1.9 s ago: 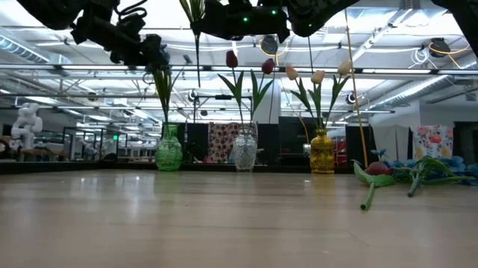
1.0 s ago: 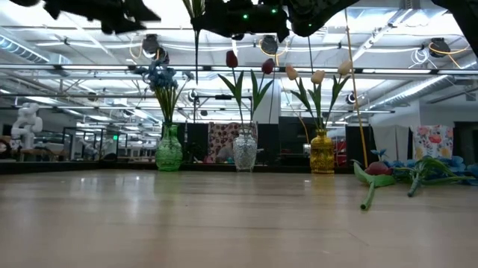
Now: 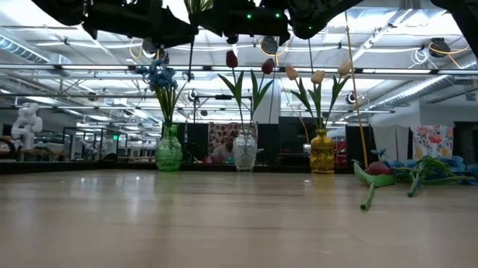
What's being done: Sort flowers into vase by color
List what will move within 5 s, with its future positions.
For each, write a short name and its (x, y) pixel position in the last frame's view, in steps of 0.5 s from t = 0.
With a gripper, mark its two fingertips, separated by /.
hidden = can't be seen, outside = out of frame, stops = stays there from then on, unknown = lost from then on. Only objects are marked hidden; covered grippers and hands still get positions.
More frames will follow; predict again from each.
blue flower bunch: (195, 20) (195, 20) (195, 20) (194, 20) (188, 15) (174, 8) (166, 7) stops
robot's left gripper: (194, 39)/(197, 32) (195, 36)/(197, 34) (198, 31)/(199, 30) (199, 31)/(199, 31) (194, 29)/(194, 29) (176, 14)/(176, 13) (171, 16)/(171, 16) stops
robot's right gripper: (191, 16)/(191, 16) (191, 17)/(191, 17) (191, 17)/(191, 18) (190, 17)/(191, 18) (190, 13)/(194, 18) (199, 11)/(209, 19) (156, 45)/(169, 51) (152, 74)/(169, 76) (155, 92)/(173, 95) (165, 97)/(182, 101) (166, 97)/(183, 100)

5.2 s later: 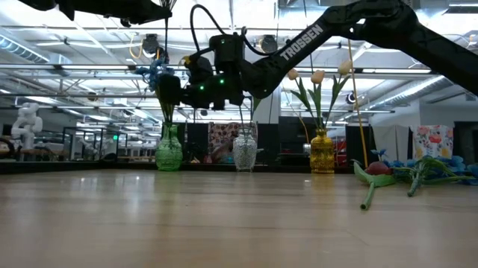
blue flower bunch: (167, 7) (168, 10) (168, 12) (169, 21) (169, 41) (168, 49) (169, 55) (170, 59) (170, 61) (169, 63) (170, 67)
robot's left gripper: (170, 15)/(171, 15) (170, 17)/(171, 16) (174, 23)/(174, 23) (172, 13)/(173, 13) (169, 53)/(169, 53) (169, 67)/(169, 67) (172, 68)/(173, 68) (175, 72)/(175, 72) (176, 78)/(177, 78) (176, 79)/(176, 79) (176, 83)/(177, 83)
robot's right gripper: (166, 97)/(183, 100) (166, 90)/(182, 94) (155, 90)/(171, 91) (165, 100)/(179, 98) (194, 84)/(204, 81) (225, 72)/(230, 73) (213, 68)/(216, 70) (210, 66)/(212, 69) (209, 66)/(212, 68) (207, 63)/(209, 66) (207, 62)/(209, 66)

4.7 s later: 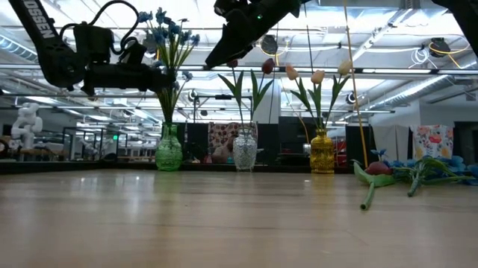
blue flower bunch: (169, 63) (171, 70) (171, 77) (171, 84) (169, 89) (166, 92) (164, 96) (164, 97) (165, 100) (169, 106) (169, 106)
robot's left gripper: (174, 78)/(174, 78) (177, 82)/(178, 82) (177, 91)/(177, 92) (173, 97)/(176, 98) (172, 93)/(178, 96) (162, 77)/(169, 80) (156, 71)/(168, 72) (153, 77)/(167, 78) (147, 76)/(161, 77) (141, 73)/(158, 71) (149, 48)/(167, 45)

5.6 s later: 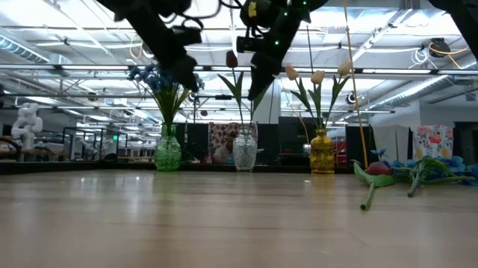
robot's left gripper: (189, 83)/(197, 90) (193, 99)/(200, 105) (177, 92)/(183, 100) (169, 82)/(175, 92) (154, 67)/(160, 77) (140, 53)/(150, 57) (166, 53)/(174, 56) (175, 67)/(178, 68) (170, 71)/(171, 69) (164, 80)/(163, 77) (162, 78)/(162, 73)
robot's right gripper: (248, 99)/(250, 97) (247, 89)/(248, 88) (246, 83)/(247, 83) (246, 83)/(247, 83) (246, 83)/(246, 83) (232, 69)/(231, 72) (242, 70)/(238, 73) (294, 68)/(291, 73) (342, 50)/(339, 55) (362, 87)/(373, 91) (328, 138)/(361, 149)

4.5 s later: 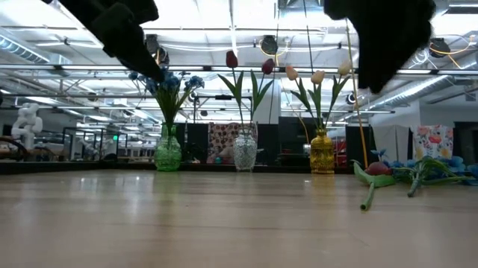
red tulip: (373, 181) (373, 181) (373, 181) (369, 182) (348, 178) (309, 167) (258, 71) (329, 2) hidden hidden hidden
robot's left gripper: (164, 80)/(163, 77) (162, 78)/(162, 73) (175, 62)/(175, 58) (179, 56)/(180, 52) (179, 57)/(180, 52) (179, 57)/(180, 52) (172, 14)/(171, 4) outside outside (203, 7)/outside (199, 32)/(205, 29)
robot's right gripper: (362, 87)/(373, 91) (328, 138)/(361, 149) (350, 166)/(387, 171) (359, 188)/(381, 188) (358, 189)/(363, 188) (342, 178)/(342, 178) (279, 79)/(279, 79) outside outside outside outside

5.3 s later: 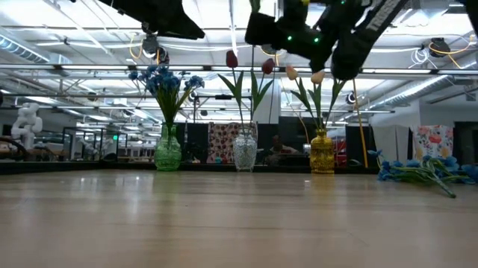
red tulip: (255, 24) (248, 37) (247, 48) (251, 55) (249, 60) (246, 66) (243, 72) (240, 81) (243, 90) (246, 96) (246, 99)
robot's right gripper: (255, 22)/(255, 22) (240, 36)/(240, 36) (245, 43)/(245, 43) (252, 47)/(252, 47) (248, 62)/(248, 62) (244, 57)/(244, 57) (243, 64)/(243, 64) (241, 74)/(241, 74) (241, 80)/(242, 80) (238, 83)/(246, 83) (238, 76)/(249, 72)

